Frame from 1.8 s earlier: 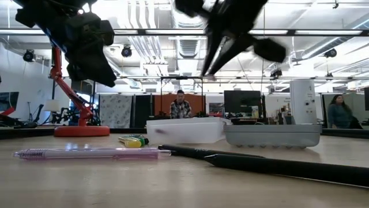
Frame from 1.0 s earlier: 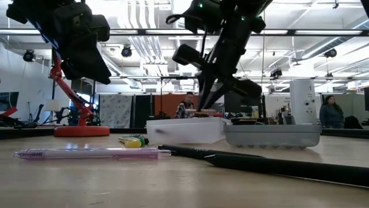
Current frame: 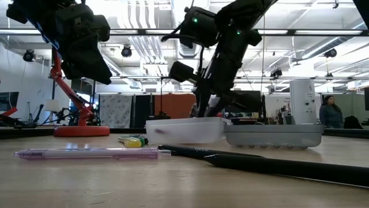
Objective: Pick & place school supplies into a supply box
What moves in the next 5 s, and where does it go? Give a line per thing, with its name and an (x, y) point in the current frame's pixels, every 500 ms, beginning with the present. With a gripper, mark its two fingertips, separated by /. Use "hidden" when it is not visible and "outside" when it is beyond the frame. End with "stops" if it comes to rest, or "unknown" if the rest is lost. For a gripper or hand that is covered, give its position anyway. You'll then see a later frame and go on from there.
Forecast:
pink pen: (92, 154) (92, 154) (92, 154) (92, 154) (92, 154) (92, 154) (92, 154) (92, 154) (98, 153) (116, 137) (157, 102)
black pen with logo: (212, 155) (212, 155) (212, 155) (212, 155) (212, 155) (212, 155) (212, 155) (212, 155) (212, 155) (223, 154) (229, 154)
robot's left gripper: (109, 82)/(110, 77) (109, 82)/(110, 78) (106, 81)/(103, 77) (95, 89)/(88, 85) (91, 101)/(78, 96) (103, 100)/(87, 92) (111, 92)/(96, 83) (92, 143)/(70, 146) (78, 167)/(67, 172) (102, 149)/(102, 149) (153, 77)/(153, 76)
robot's right gripper: (198, 129)/(199, 129) (181, 109)/(196, 116) (241, 76)/(250, 87) (354, 105)/(347, 113) outside outside outside outside outside outside outside

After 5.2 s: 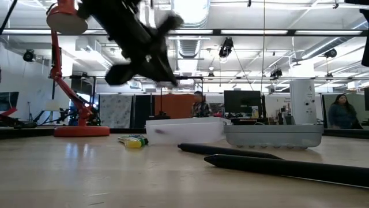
pink pen: (176, 86) (181, 110) (186, 134) (186, 134) (186, 134) (186, 134) (186, 134) (186, 134) (186, 134) hidden hidden
matte black pen: (291, 168) (291, 168) (291, 168) (291, 168) (291, 168) (291, 168) (292, 166) (257, 144) (212, 117) hidden hidden
robot's left gripper: (173, 86)/(174, 86) (174, 114)/(177, 112) (175, 104)/(182, 99) (168, 74)/(174, 66) (133, 94)/(136, 89) (118, 96)/(119, 91) (92, 93)/(93, 88) (93, 90)/(94, 84) (92, 91)/(93, 86) stops
robot's right gripper: (367, 64)/outside (367, 66)/outside outside outside outside (365, 158)/(351, 152) outside (318, 175)/(317, 174) (212, 93)/(213, 93) (202, 122)/(208, 125) (179, 71)/(191, 78)

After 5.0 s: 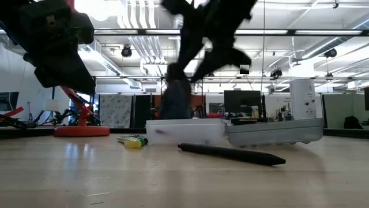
yellow pen: (130, 142) (130, 142) (130, 142) (128, 142) (125, 142) (120, 142) (111, 143) (107, 114) (162, 76) (177, 92) (188, 112)
robot's left gripper: (94, 92)/(94, 87) (101, 99)/(95, 98) (116, 129)/(108, 133) (117, 138)/(108, 142) (132, 133)/(125, 137) (120, 144)/(111, 147) (97, 152)/(93, 153) (96, 129)/(96, 128) (165, 69)/(166, 68) (188, 109)/(193, 105) (181, 63)/(186, 57)
robot's right gripper: (178, 76)/(191, 83) (233, 65)/(243, 74) (273, 50)/(283, 62) (282, 51)/(290, 61) (283, 54)/(292, 64) (286, 57)/(294, 66) (288, 60)/(296, 68) (285, 51)/(295, 56) (299, 49)/(308, 51) (308, 45)/(319, 47) (320, 55)/(325, 57)

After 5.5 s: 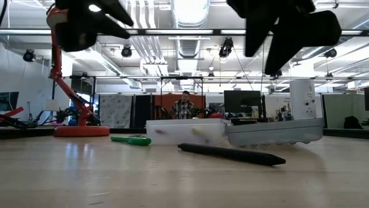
black pen with logo: (231, 154) (232, 153) (234, 153) (235, 153) (164, 62) hidden hidden hidden hidden hidden hidden
robot's left gripper: (131, 36)/(134, 27) (100, 43)/(101, 34) (91, 36)/(91, 26) (91, 36)/(91, 26) (89, 40)/(90, 30) (89, 42)/(90, 32) (88, 57)/(87, 49) (104, 95)/(100, 91) (126, 114)/(117, 115) (124, 140)/(112, 143) (143, 121)/(132, 124)
robot's right gripper: (251, 57)/(268, 73) (213, 114)/(240, 120) (204, 155)/(223, 153) (221, 165)/(223, 164) (159, 71)/(160, 71) (200, 107)/(205, 108) (190, 88)/(203, 91) (238, 58)/(252, 61) (274, 76)/(282, 73) (289, 77)/(302, 79) (296, 86)/(306, 86)

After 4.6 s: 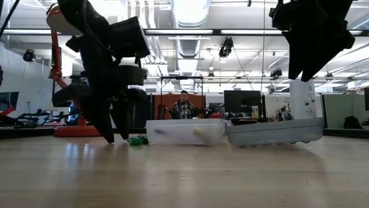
yellow pen: (200, 134) (200, 134) (200, 134) (207, 134) (213, 134) (213, 134) (215, 135) stops
green pen: (134, 141) (134, 141) (135, 141) (129, 140) (133, 127) (180, 83) (202, 116) (214, 134) stops
translucent white supply box: (187, 132) (187, 132) (187, 132) (193, 131) (199, 131) stops
robot's left gripper: (125, 139)/(113, 142) (141, 124)/(130, 127) (136, 135)/(123, 138) (128, 146)/(118, 147) (97, 137)/(96, 137) (188, 78)/(188, 77) (203, 97)/(207, 89) (131, 102)/(125, 100) (138, 109)/(133, 109) (138, 114)/(131, 115) (138, 115)/(131, 116)
robot's right gripper: (291, 79)/(303, 81) (297, 88)/(307, 88) (298, 89)/(309, 89) (298, 90)/(310, 90) (298, 92)/(310, 91) (289, 93)/(305, 93) (289, 93)/(304, 92) (289, 93)/(304, 93) (280, 44)/(288, 53) outside outside

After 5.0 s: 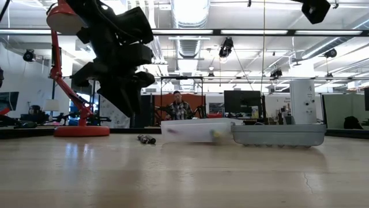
yellow pen: (217, 135) (217, 135) (217, 135) (217, 135) (217, 135) (217, 135) (218, 135) (219, 135) (219, 135) (220, 135) (225, 135)
clear pen with gray grip: (143, 139) (146, 139) (144, 139) (127, 139) (156, 113) (197, 80) hidden hidden hidden hidden hidden
translucent white supply box: (199, 131) (199, 131) (199, 131) (199, 131) (199, 131) (199, 131) (199, 131) (199, 131) (199, 131) (200, 131) (206, 131)
robot's left gripper: (138, 115)/(131, 116) (146, 136)/(138, 138) (146, 133)/(137, 136) (126, 143)/(121, 143) (121, 128)/(121, 127) (205, 76)/(205, 75) (202, 98)/(204, 95) (185, 88)/(184, 83) (162, 119)/(154, 122) (157, 141)/(148, 144) (123, 152)/(123, 153)
robot's right gripper: outside outside outside outside outside/(285, 0) outside/(284, 2) outside/(284, 3) outside/(284, 3) outside/(287, 6) stops

